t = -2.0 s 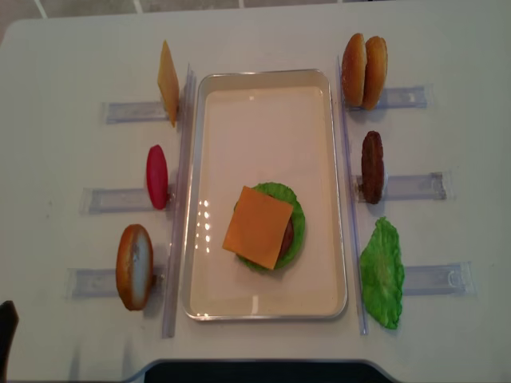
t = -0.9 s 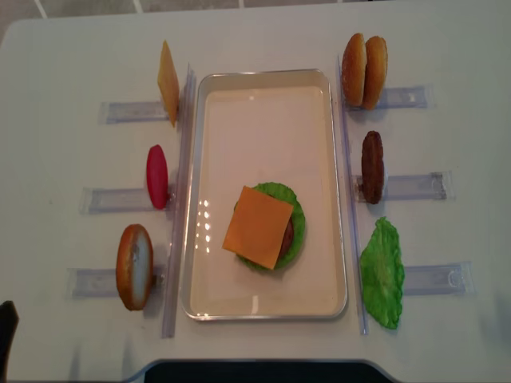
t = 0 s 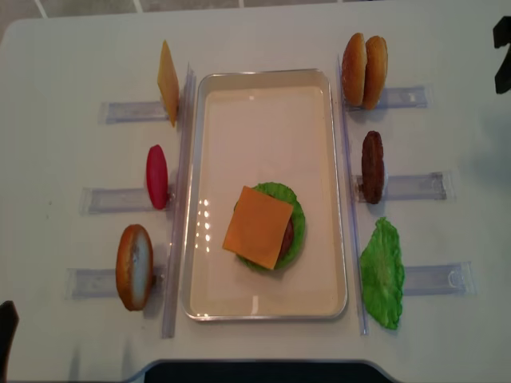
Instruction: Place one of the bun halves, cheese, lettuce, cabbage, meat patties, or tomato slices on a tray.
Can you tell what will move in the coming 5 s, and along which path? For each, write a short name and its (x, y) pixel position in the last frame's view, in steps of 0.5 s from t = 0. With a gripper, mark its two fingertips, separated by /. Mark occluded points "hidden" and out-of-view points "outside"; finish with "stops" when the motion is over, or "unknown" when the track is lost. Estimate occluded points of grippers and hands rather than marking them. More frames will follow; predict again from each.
sesame top bun half: (354, 69) (354, 69) (354, 69) (354, 69) (354, 69) (354, 69) (354, 70) (353, 70) (353, 70) (351, 67) (318, 84)
robot's right gripper: outside outside (431, 27)/(468, 25) (359, 34)/(394, 34) (349, 32)/(383, 31) (340, 42)/(380, 42) (334, 65)/(375, 65) (331, 75)/(367, 74) (346, 77)/(363, 77) (344, 77)/(360, 76) (307, 65)/(323, 65)

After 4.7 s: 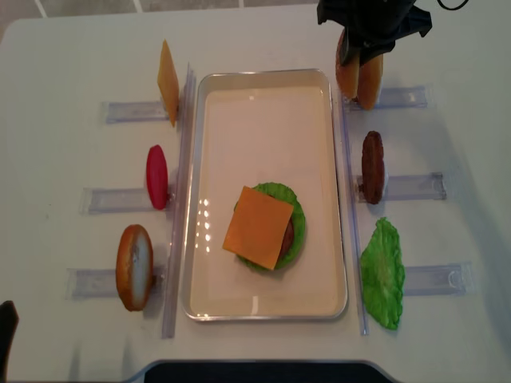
sesame top bun half: (348, 62) (301, 96) (265, 144) (250, 189) (247, 203) (247, 210) (247, 217) (250, 221) (257, 223) stops
robot's right gripper: (336, 67)/(352, 67) (273, 86)/(288, 87) (229, 165)/(241, 167) (219, 195)/(229, 198) (219, 212)/(228, 215) (220, 221)/(229, 224) (221, 221)/(230, 224) (220, 223)/(235, 228) (241, 205)/(264, 204) (291, 182)/(319, 173) (443, 133)/(484, 115)

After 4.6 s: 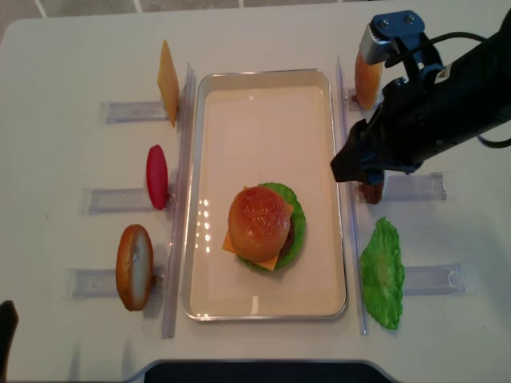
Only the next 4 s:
robot's right gripper: (319, 174)/(349, 160) (490, 128)/outside outside outside outside outside outside outside unknown

